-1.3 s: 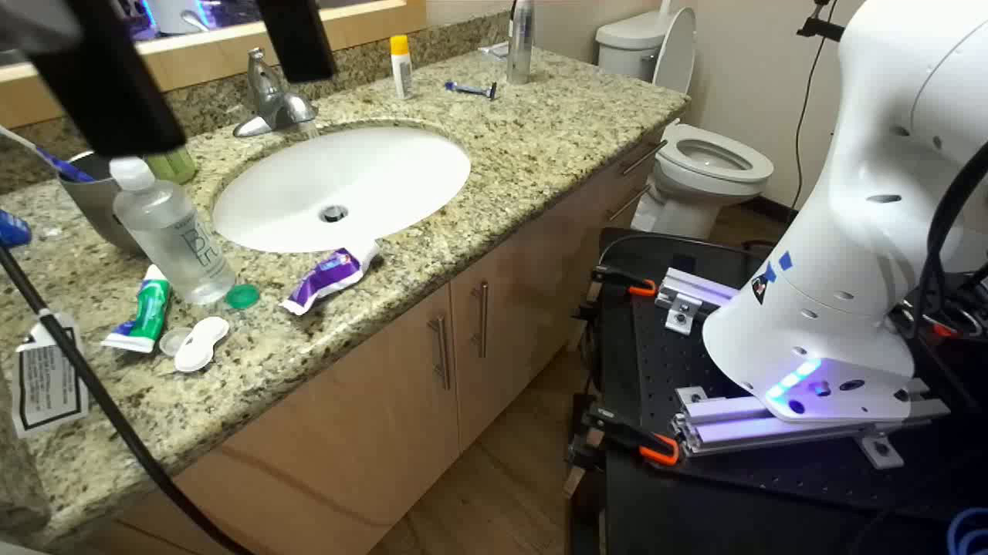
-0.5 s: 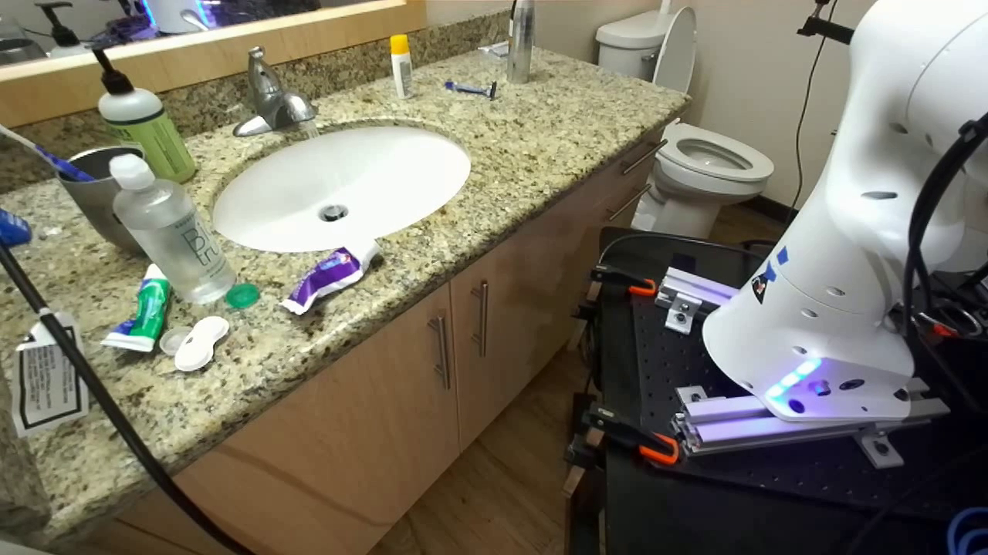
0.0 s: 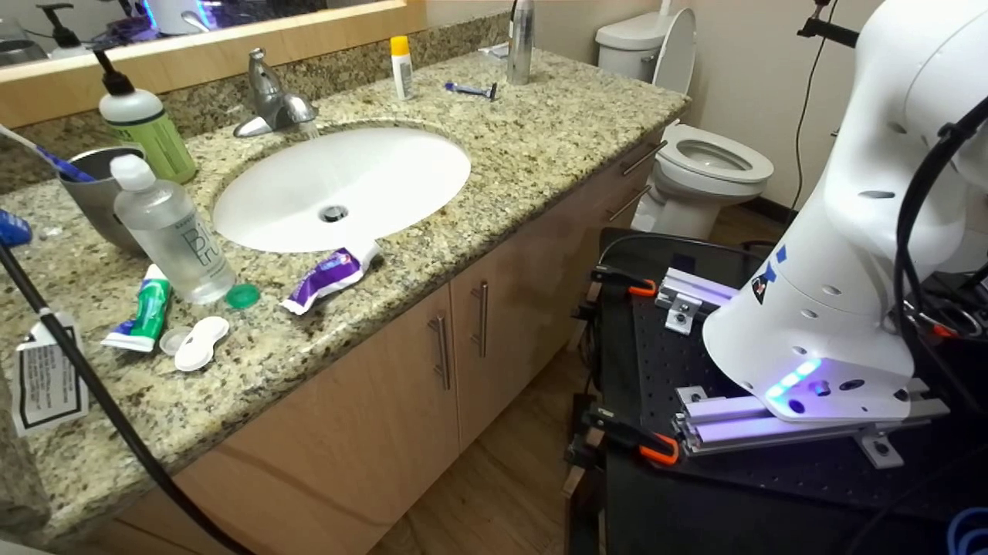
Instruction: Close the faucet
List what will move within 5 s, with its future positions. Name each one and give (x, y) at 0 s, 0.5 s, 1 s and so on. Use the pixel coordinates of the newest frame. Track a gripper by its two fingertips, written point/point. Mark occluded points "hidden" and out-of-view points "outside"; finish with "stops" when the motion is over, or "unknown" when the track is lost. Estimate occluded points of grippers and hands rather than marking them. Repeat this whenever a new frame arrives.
gripper: outside outside outside outside outside/(249, 11) (308, 2)/(255, 23) (313, 22)/(261, 43) (306, 9)/(253, 28) (306, 23)/(255, 42) (314, 22)/(264, 43) (335, 46)/(288, 73)

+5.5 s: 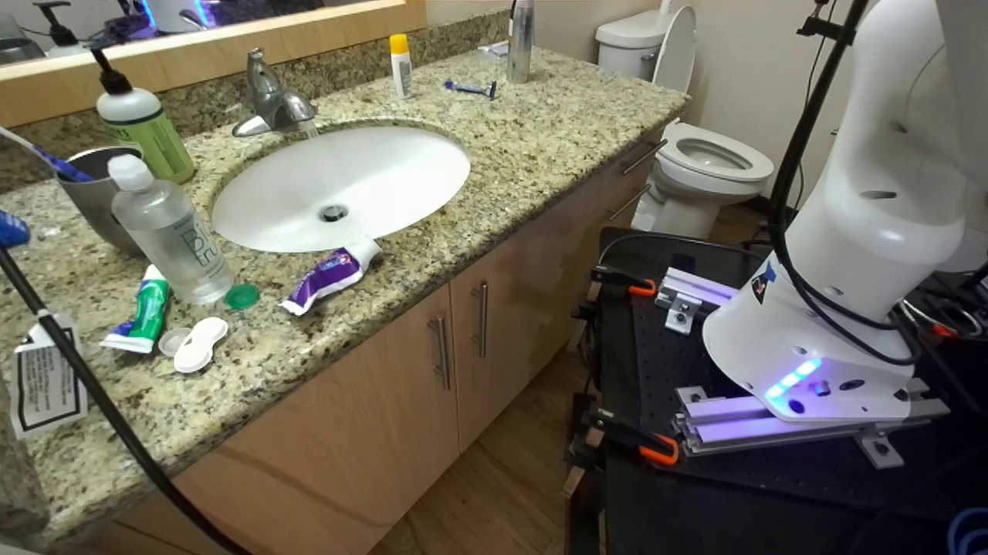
gripper: outside outside outside/(246, 15) (304, 18)/(253, 44) (306, 8)/(253, 31) (296, 2)/(241, 22) (299, 5)/(245, 26) (325, 32)/(280, 58) (345, 27)/(307, 63) (347, 38)/(313, 77) outside

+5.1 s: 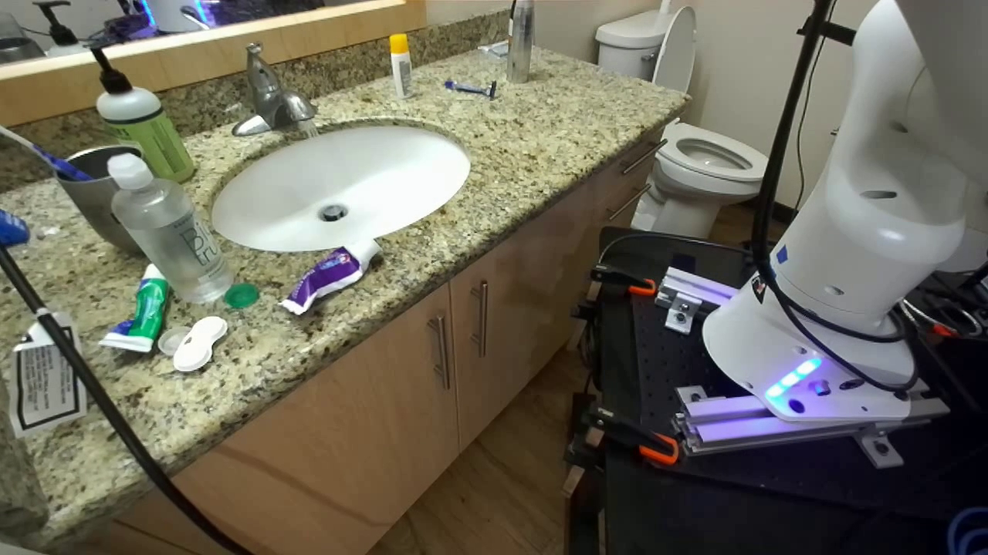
gripper: outside (307, 10)/(267, 45) (305, 18)/(265, 50) (325, 13)/(292, 55) (346, 23)/(320, 71) outside/(315, 54) outside/(286, 30) outside/(287, 30) (312, 7)/(284, 52) (309, 10)/(280, 56) (359, 39)/(331, 87)

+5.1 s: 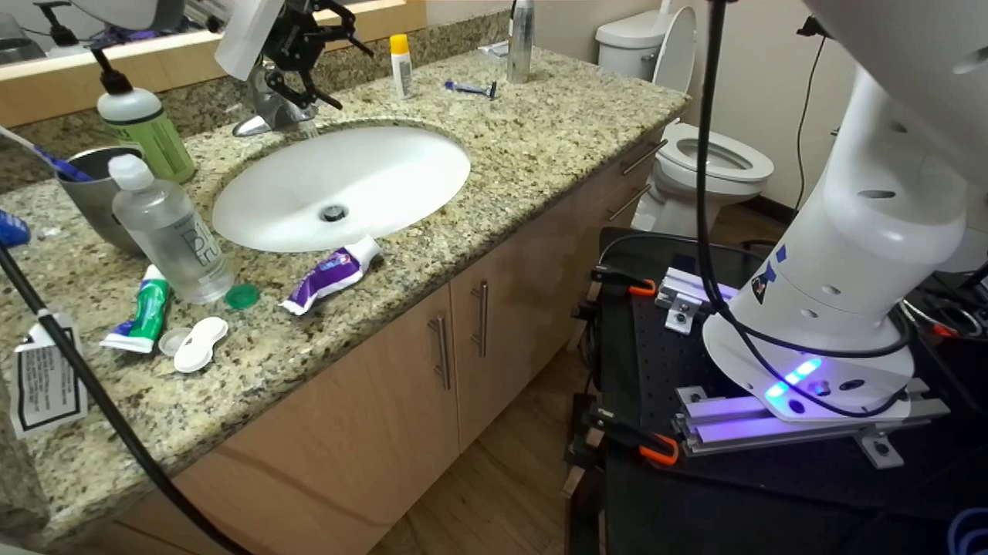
gripper: (368, 54)/(340, 103) (327, 26)/(292, 74) outside/(256, 25) (343, 1)/(311, 44) (331, 14)/(298, 56) (341, 24)/(309, 67) (364, 41)/(333, 86) (340, 26)/(306, 68) (310, 14)/(274, 53) (302, 19)/(266, 61) (324, 73)/(292, 117)

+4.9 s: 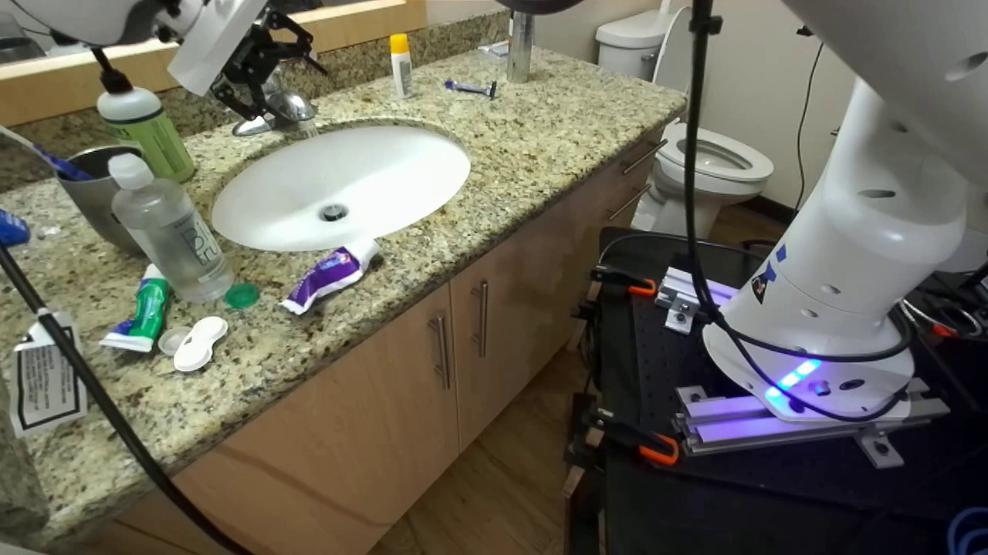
gripper: (321, 73)/(289, 117) (300, 41)/(259, 79) (310, 22)/(268, 60) (301, 17)/(258, 53) (309, 11)/(267, 47) (314, 40)/(274, 77) (355, 118)/(323, 154) (293, 60)/(250, 93) (297, 28)/(252, 60) (315, 22)/(273, 56) (320, 24)/(279, 58)

